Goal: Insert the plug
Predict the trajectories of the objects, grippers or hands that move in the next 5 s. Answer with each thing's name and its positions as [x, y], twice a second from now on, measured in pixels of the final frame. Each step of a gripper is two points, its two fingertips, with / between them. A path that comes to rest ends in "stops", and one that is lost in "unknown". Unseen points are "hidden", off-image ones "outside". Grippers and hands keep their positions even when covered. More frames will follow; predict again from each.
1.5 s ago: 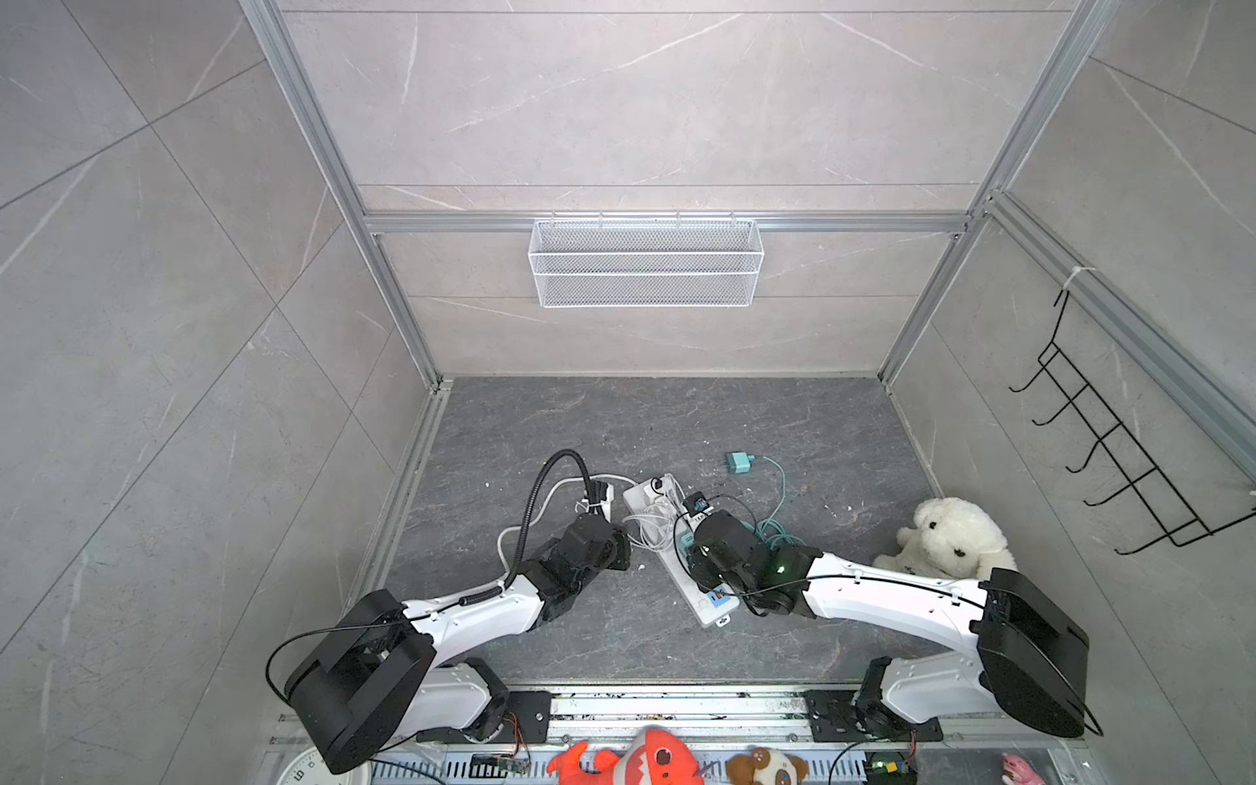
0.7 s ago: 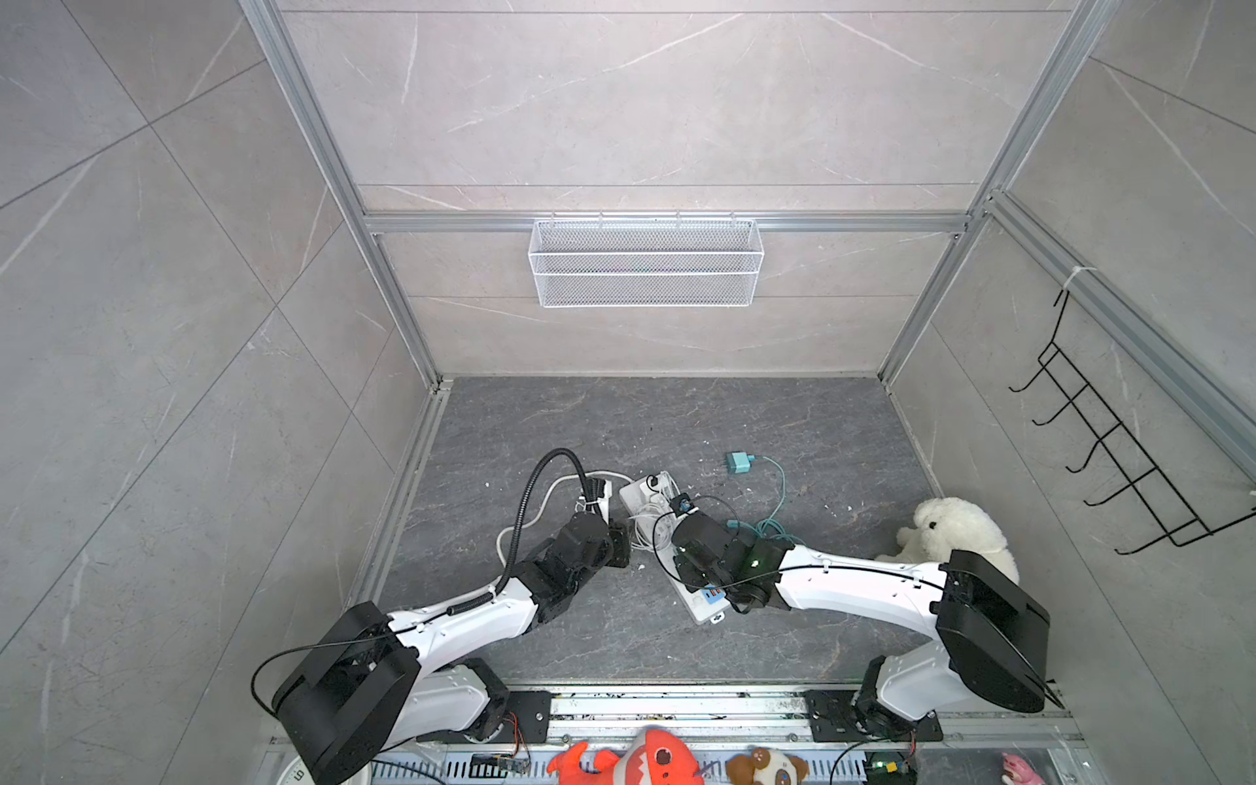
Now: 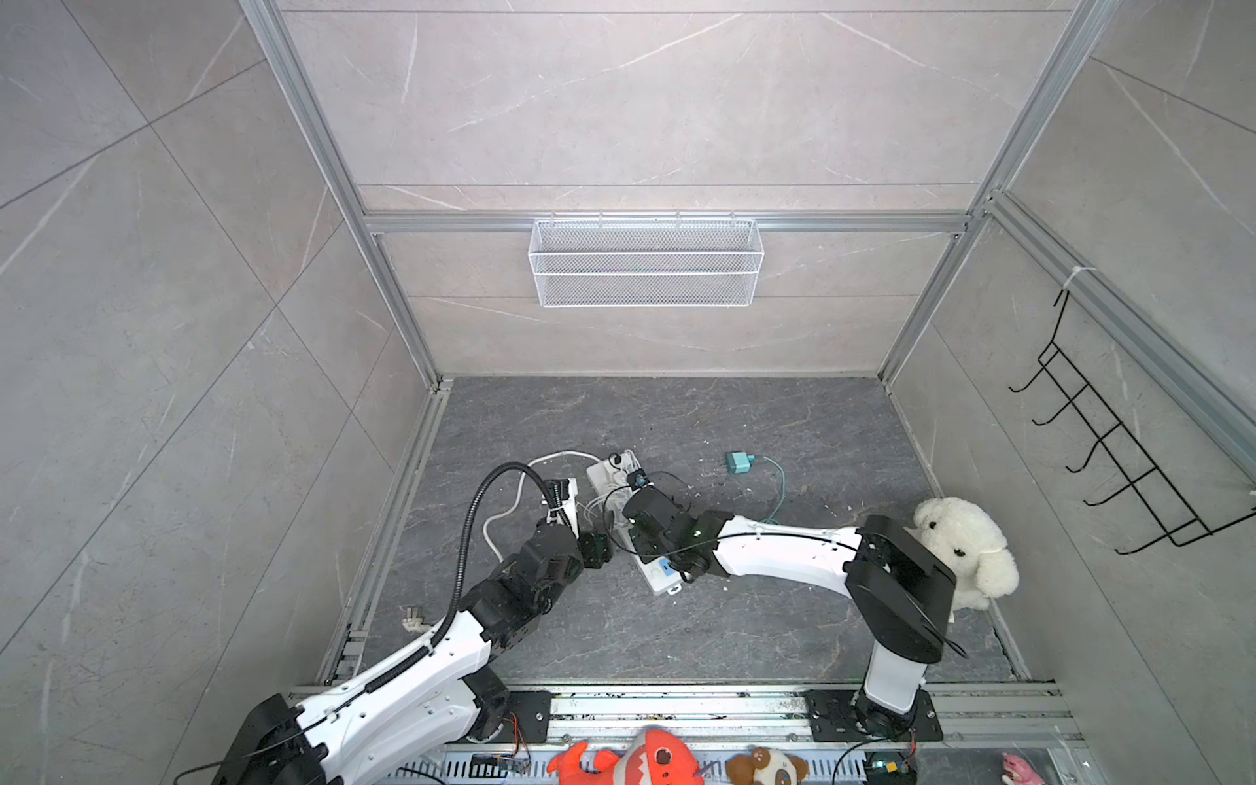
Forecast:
white power strip: [636, 526] [618, 515] [601, 504] stops
robot's left gripper: [575, 513]/[611, 514] [542, 525]/[584, 523] [544, 531]/[588, 531] [566, 515]/[612, 517] [640, 471]/[681, 486] [699, 450]/[733, 474] [718, 445]/[745, 470] [729, 460]/[754, 478] [733, 458]/[760, 477] [755, 471]/[780, 493] [761, 479]/[779, 496]
robot's right gripper: [640, 528]/[652, 522] [601, 503]/[613, 495] [606, 531]/[625, 517] [647, 517]/[666, 506] [692, 544]/[710, 536] [783, 510]/[805, 516] [796, 437]/[816, 447] [779, 446]/[797, 455] [778, 454]/[796, 462] [783, 453]/[801, 461] [791, 460]/[809, 469]

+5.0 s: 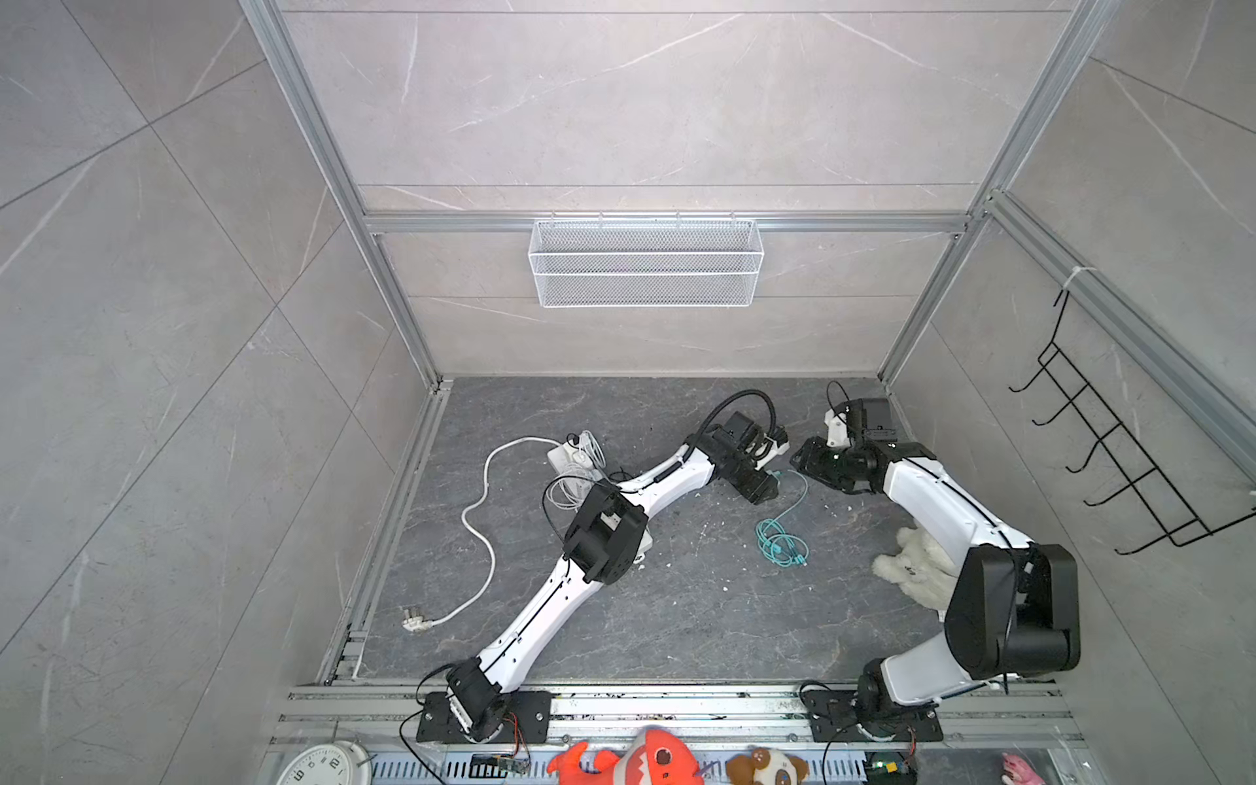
teal charger plug with cable: hidden hidden [757, 457] [698, 406] [693, 445] [729, 508] [723, 501] [722, 463] [727, 438] stops
robot's left gripper: [761, 479]/[779, 496] [766, 481]/[778, 493] [746, 458]/[760, 470] [676, 381]/[694, 390] [674, 439]/[693, 453] [725, 505]/[741, 527] [714, 500]/[729, 520] [704, 446]/[720, 463] [719, 437]/[735, 456] [725, 433]/[741, 452] [727, 430]/[743, 449]
robot's right gripper: [791, 460]/[809, 469] [803, 474]/[821, 483] [825, 522]/[845, 533] [816, 528]/[834, 540] [790, 449]/[803, 458] [739, 387]/[749, 394] [708, 453]/[715, 455] [725, 480]/[734, 481] [738, 461]/[749, 462] [735, 443]/[747, 445] [728, 432]/[738, 436]

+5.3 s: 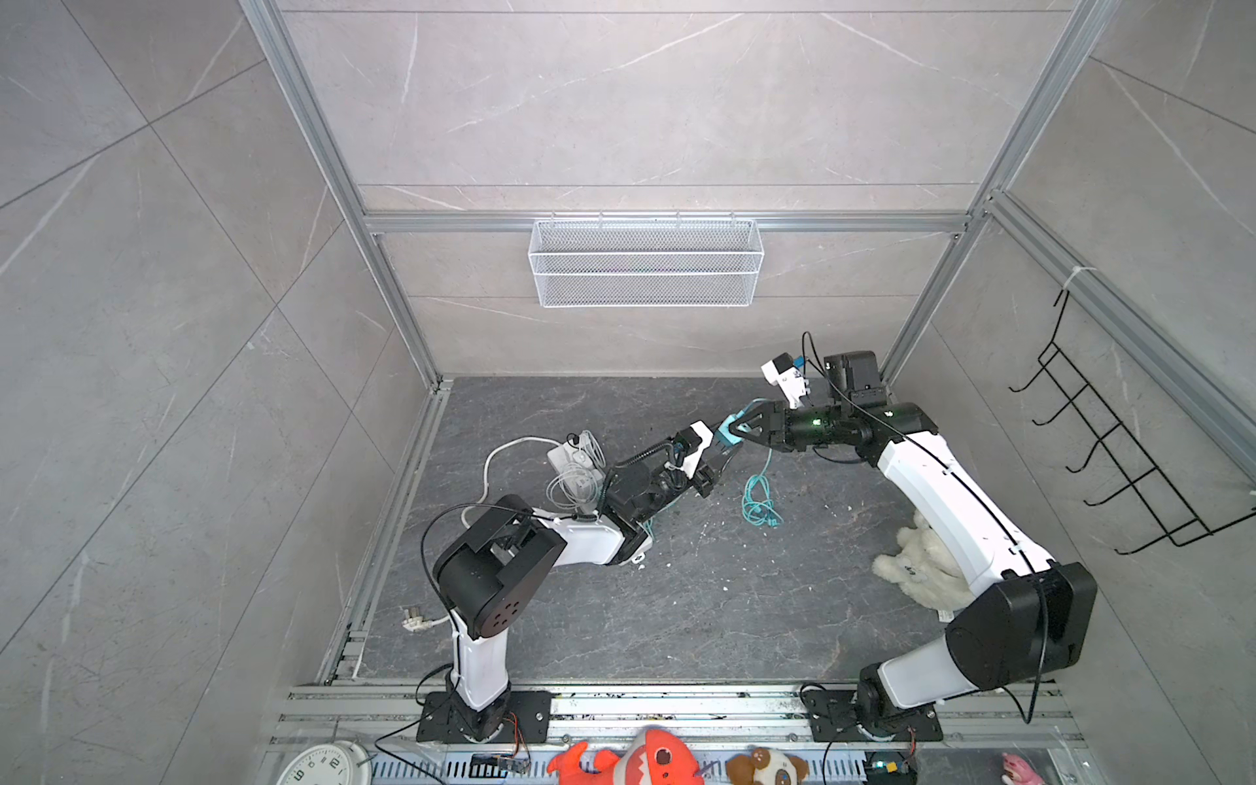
teal charger plug with cable: [732, 430] [732, 432] [765, 436] [742, 444] [677, 483] [612, 522] hidden hidden hidden [609, 510] [610, 507]
robot's left gripper: [728, 427]/[744, 445] [728, 428]/[747, 449] [708, 416]/[739, 443] [575, 431]/[621, 435] [496, 515]/[541, 503] [493, 525]/[537, 511] [510, 527]/[555, 513] stops
robot's right gripper: [729, 429]/[738, 432] [732, 433]/[739, 435] [763, 436]/[774, 438] [739, 444]/[752, 441] [660, 467]/[672, 459] [612, 531]/[622, 519] [641, 554]/[650, 543] [596, 528]/[606, 517] [600, 512]/[610, 503] [611, 517]/[621, 508] [612, 512]/[622, 503]

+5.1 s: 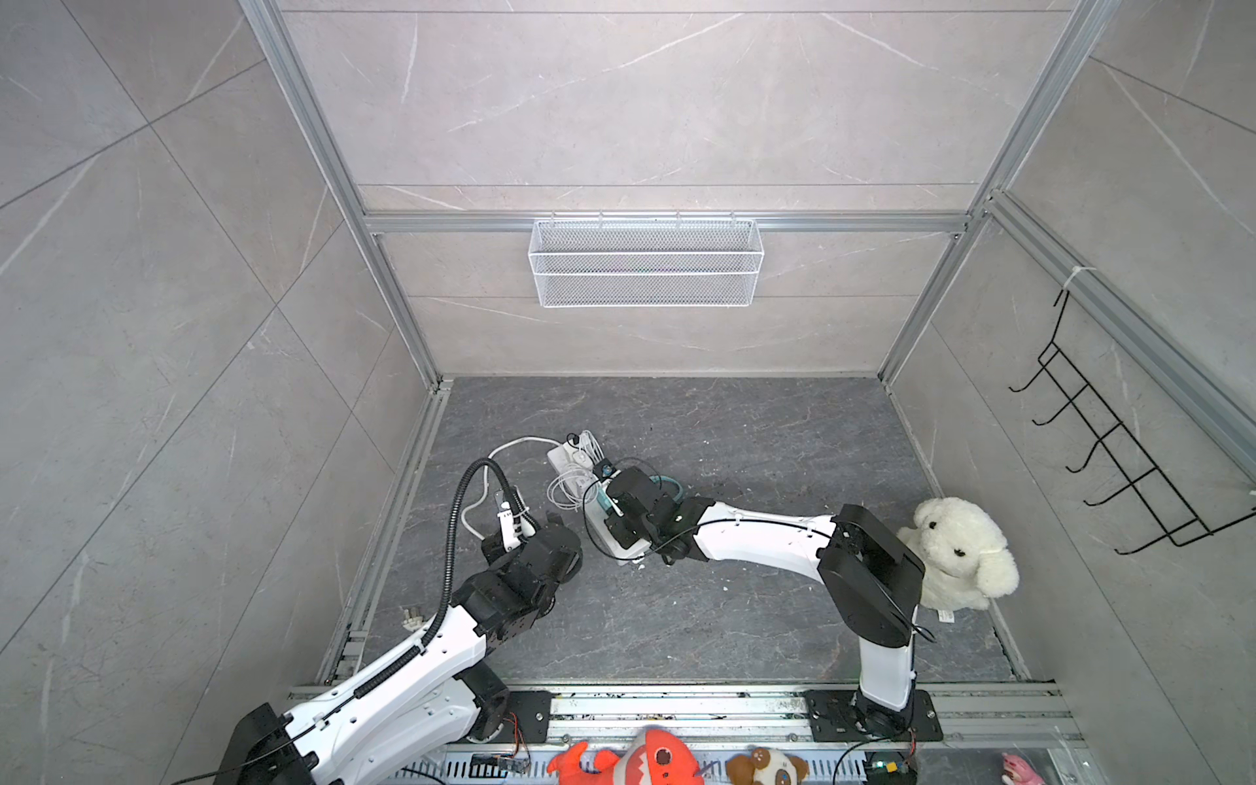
robot's right gripper: [611, 511]/[622, 502] [611, 513]/[622, 505] [609, 513]/[620, 505] [609, 513]/[619, 505] [609, 514]/[620, 506] [610, 516]/[621, 509] [609, 516]/[620, 510] [608, 516]/[620, 509] [611, 531]/[628, 520] [629, 544]/[648, 532] [674, 561]/[696, 549]

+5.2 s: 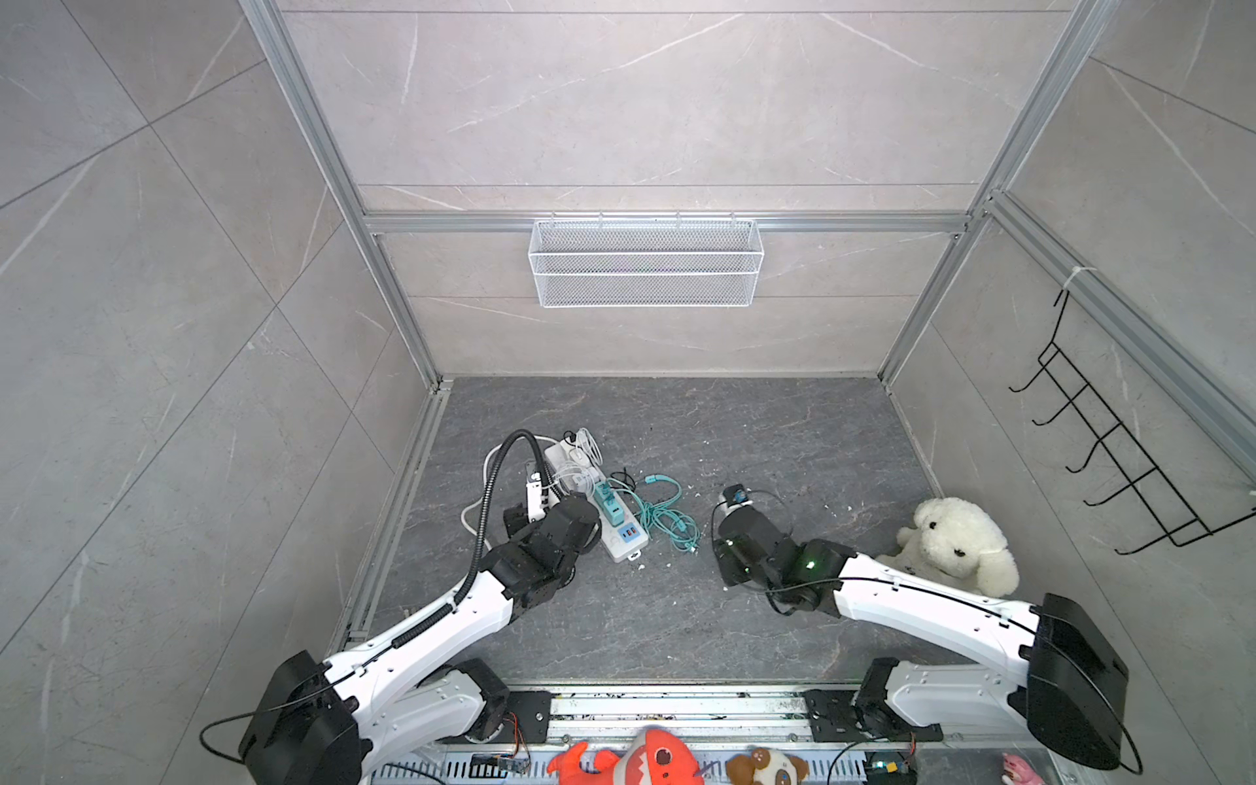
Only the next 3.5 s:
robot's left gripper: [522, 504]/[570, 494] [495, 483]/[544, 469] [464, 471]/[513, 459] [475, 440]/[524, 433] [472, 489]/[523, 485] [477, 501]/[526, 497] stops
robot's right gripper: [716, 547]/[741, 539] [774, 464]/[806, 467] [714, 364]/[761, 359] [739, 384]/[790, 372] [761, 456]/[812, 449] [784, 466]/[837, 466] [790, 491]/[842, 490] [790, 476]/[839, 477]

